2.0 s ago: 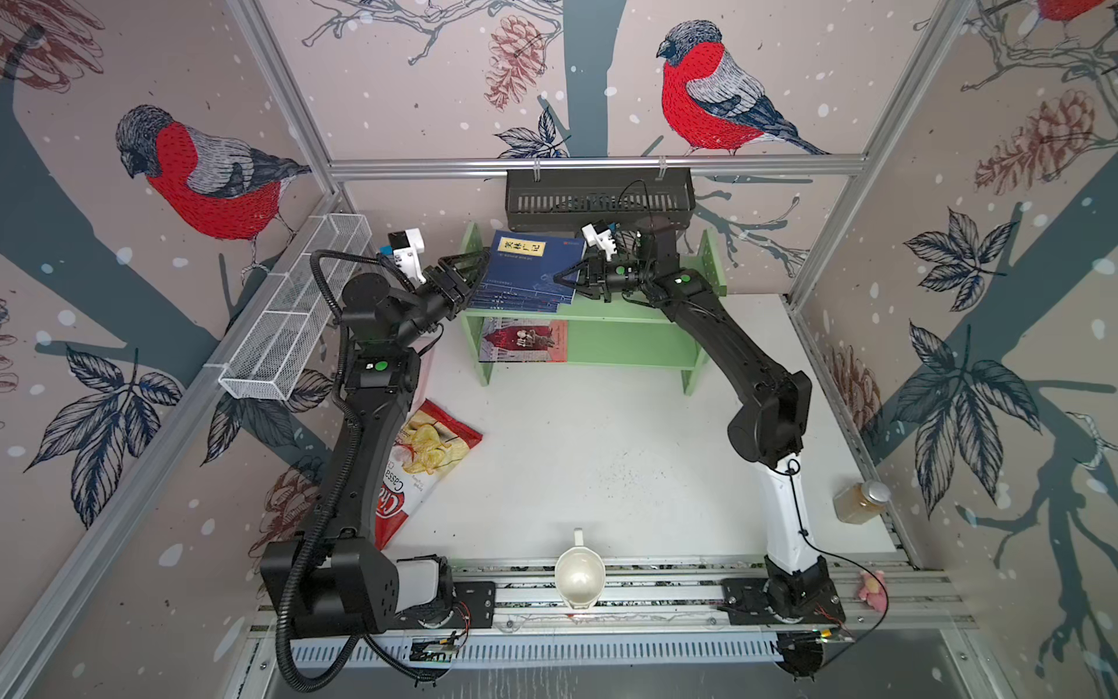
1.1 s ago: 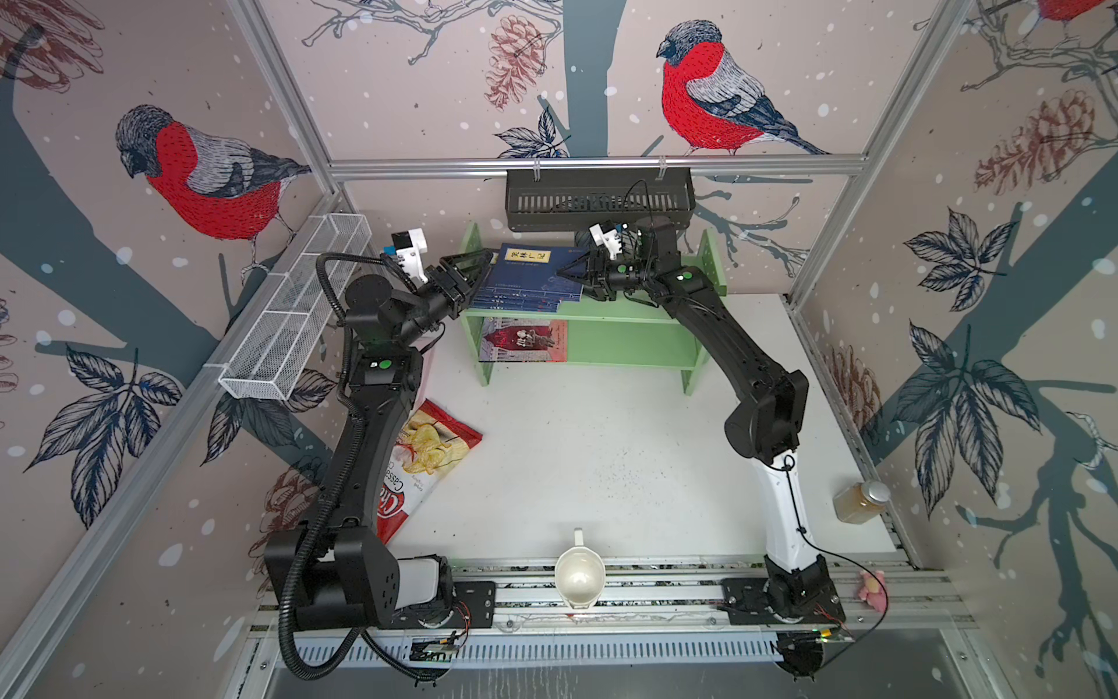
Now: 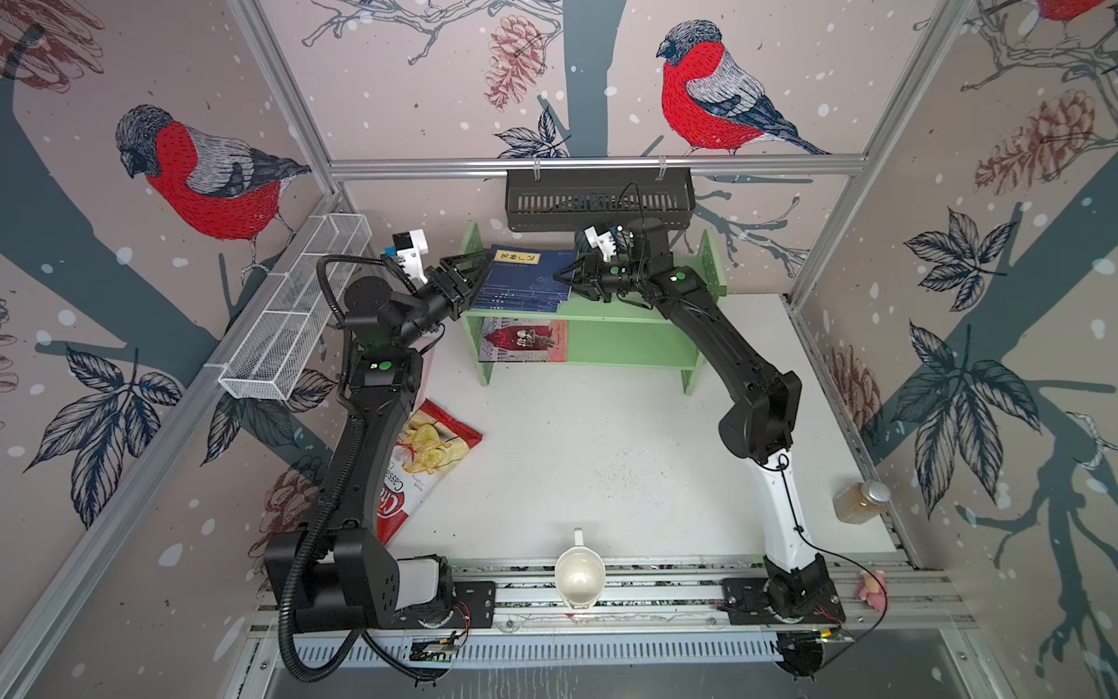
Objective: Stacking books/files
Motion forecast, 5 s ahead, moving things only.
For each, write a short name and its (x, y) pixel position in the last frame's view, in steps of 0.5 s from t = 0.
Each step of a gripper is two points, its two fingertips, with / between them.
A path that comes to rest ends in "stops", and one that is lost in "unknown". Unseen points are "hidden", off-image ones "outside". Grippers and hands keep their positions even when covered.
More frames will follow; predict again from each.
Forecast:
robot's left gripper: (488, 265)/(490, 253) (489, 268)/(490, 256) (489, 268)/(490, 256) (489, 267)/(490, 256) (489, 270)/(490, 258) (489, 270)/(490, 258) (489, 270)/(490, 258) (489, 272)/(491, 260) (516, 286)/(523, 278) (510, 307)/(521, 299) (508, 305)/(519, 296)
robot's right gripper: (554, 276)/(558, 282) (562, 266)/(570, 275) (562, 279)/(565, 282) (560, 272)/(568, 279) (565, 275)/(572, 280) (564, 280)/(571, 284) (562, 279)/(566, 282) (559, 278)/(562, 280) (560, 274)/(565, 279) (572, 261)/(578, 266) (572, 262)/(578, 266)

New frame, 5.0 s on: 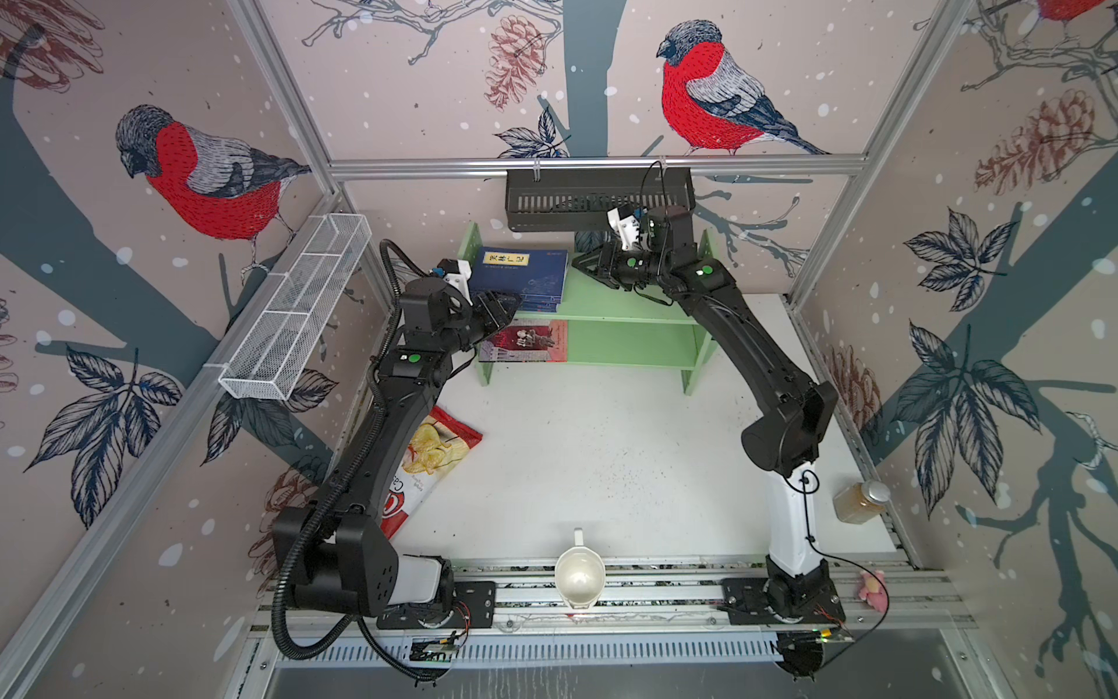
robot's left gripper: (508, 305)/(519, 296) (508, 297)/(519, 288) (506, 297)/(518, 289) (504, 297)/(515, 289) (504, 296)/(515, 288) (478, 286)/(490, 278) (440, 328)/(464, 318) (444, 365)/(468, 360) (446, 378)/(470, 373) (429, 383)/(464, 374) (434, 381)/(465, 372)
robot's right gripper: (572, 262)/(578, 266) (574, 262)/(579, 266) (575, 260)/(581, 264) (577, 262)/(583, 266) (578, 261)/(584, 265) (573, 261)/(584, 266) (599, 315)/(629, 307) (669, 346)/(694, 347) (693, 361)/(714, 368) (707, 348)/(741, 362) (703, 352)/(734, 362)

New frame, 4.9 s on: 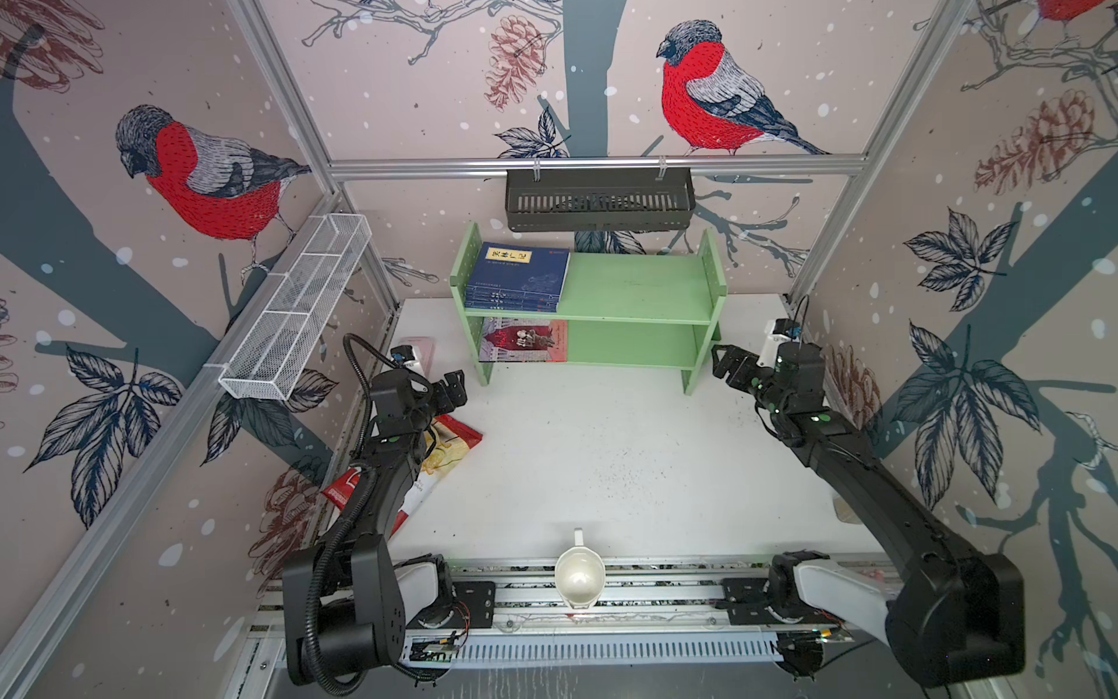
robot's left gripper: (426, 383)/(461, 373) (475, 387)/(475, 387) (482, 371)/(482, 371) (483, 361)/(483, 361) (458, 368)/(472, 358) (442, 404)/(468, 401) (435, 398)/(468, 397) (434, 399)/(472, 401) (431, 395)/(471, 394) stops
robot's right gripper: (714, 348)/(747, 361) (652, 368)/(681, 365) (645, 366)/(675, 363) (640, 364)/(670, 361) (685, 366)/(725, 375) (735, 373)/(776, 390) (761, 393)/(804, 411) (758, 398)/(802, 413) (749, 384)/(793, 397) stops

